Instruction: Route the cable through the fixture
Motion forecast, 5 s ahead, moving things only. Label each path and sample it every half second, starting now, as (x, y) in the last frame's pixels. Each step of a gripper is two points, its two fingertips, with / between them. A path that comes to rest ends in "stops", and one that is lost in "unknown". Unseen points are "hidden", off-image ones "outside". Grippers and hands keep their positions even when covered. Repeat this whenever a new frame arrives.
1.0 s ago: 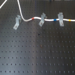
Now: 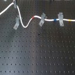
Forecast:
white cable with colored bands: (31, 20) (31, 20) (32, 19) (32, 18) (33, 17) (35, 17) (35, 17) (35, 17) (35, 17) (35, 16) (34, 16)
robot gripper: (15, 8)/(16, 6) (15, 10)/(16, 9) (14, 11)/(15, 9) (14, 13)/(15, 12) (12, 13)/(13, 11) (14, 15)/(14, 14) (12, 15)/(12, 14) (12, 18)/(13, 16) (13, 20)/(13, 19) (13, 19)/(14, 17) (14, 18)/(14, 16)

